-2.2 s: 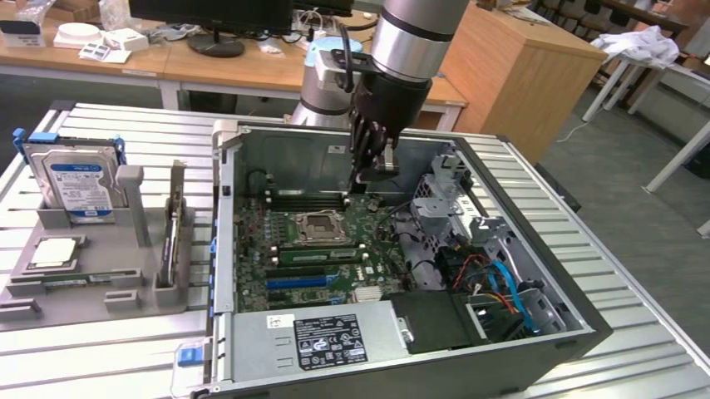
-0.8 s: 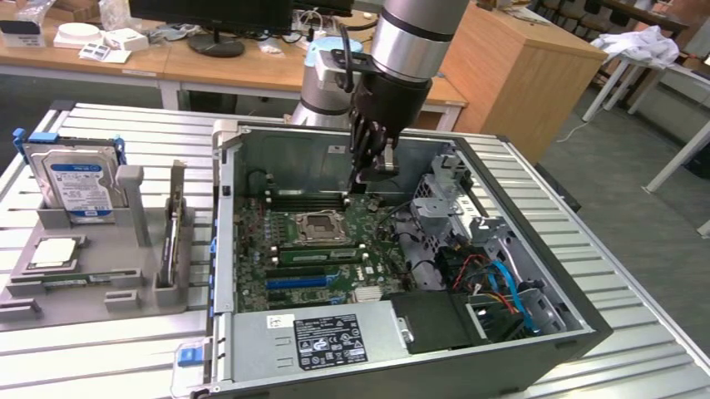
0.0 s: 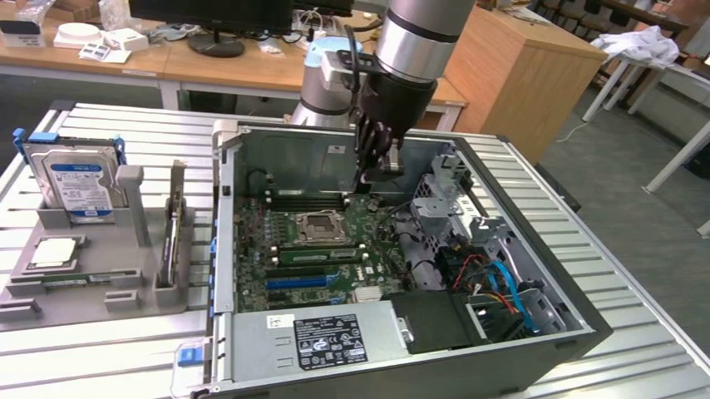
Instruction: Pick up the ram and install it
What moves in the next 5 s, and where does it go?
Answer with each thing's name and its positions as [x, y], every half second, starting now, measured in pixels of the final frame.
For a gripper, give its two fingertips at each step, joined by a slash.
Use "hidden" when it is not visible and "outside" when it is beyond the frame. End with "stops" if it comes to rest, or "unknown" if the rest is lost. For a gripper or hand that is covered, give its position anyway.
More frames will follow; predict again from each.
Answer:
gripper: [358, 191]/[358, 191] [363, 191]/[363, 191] [368, 191]/[368, 191] [372, 191]/[372, 191] [373, 191]/[373, 191] [373, 191]/[373, 191] [372, 194]/[372, 194] [371, 197]/[371, 197] [370, 199]/[370, 200] [369, 202]/[369, 203] [368, 205]/[368, 205]

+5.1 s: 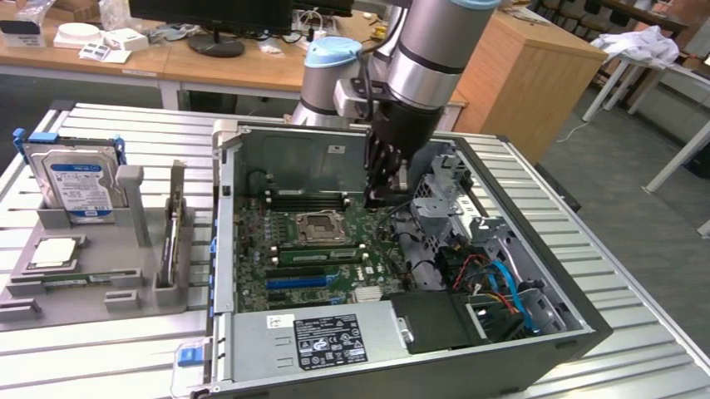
gripper: [368, 205]/[368, 206] [367, 208]/[367, 208] [367, 210]/[367, 210] [366, 212]/[366, 212] [365, 213]/[365, 214] [365, 215]/[365, 215] [364, 217]/[364, 217] [364, 218]/[364, 219] stops

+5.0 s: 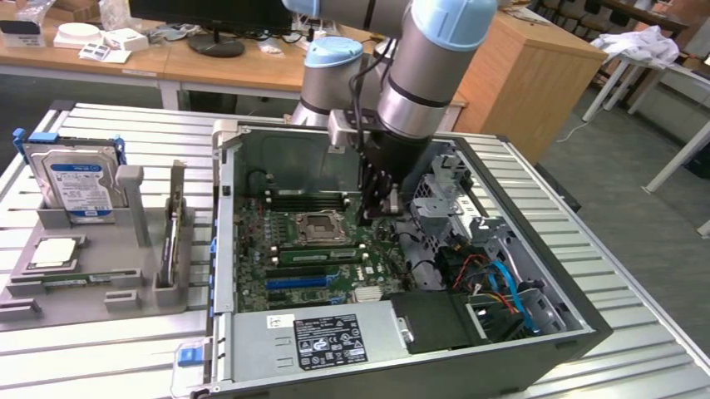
gripper: [362, 224]/[362, 224] [361, 225]/[361, 226] [361, 227]/[361, 228] [360, 229]/[360, 229] [360, 231]/[360, 231] [359, 232]/[359, 233] [358, 235]/[358, 235] [358, 236]/[358, 237] stops

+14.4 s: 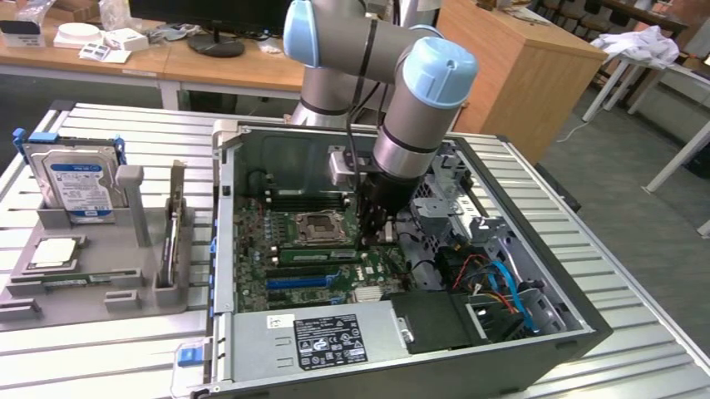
gripper: [360, 248]/[360, 249] [360, 249]/[360, 249] [360, 249]/[360, 249] [360, 249]/[360, 249] [360, 249]/[360, 249] [361, 245]/[361, 246] [363, 241]/[363, 241] [364, 237]/[364, 237] [364, 237]/[364, 237] [358, 237]/[358, 237] [348, 237]/[348, 237]

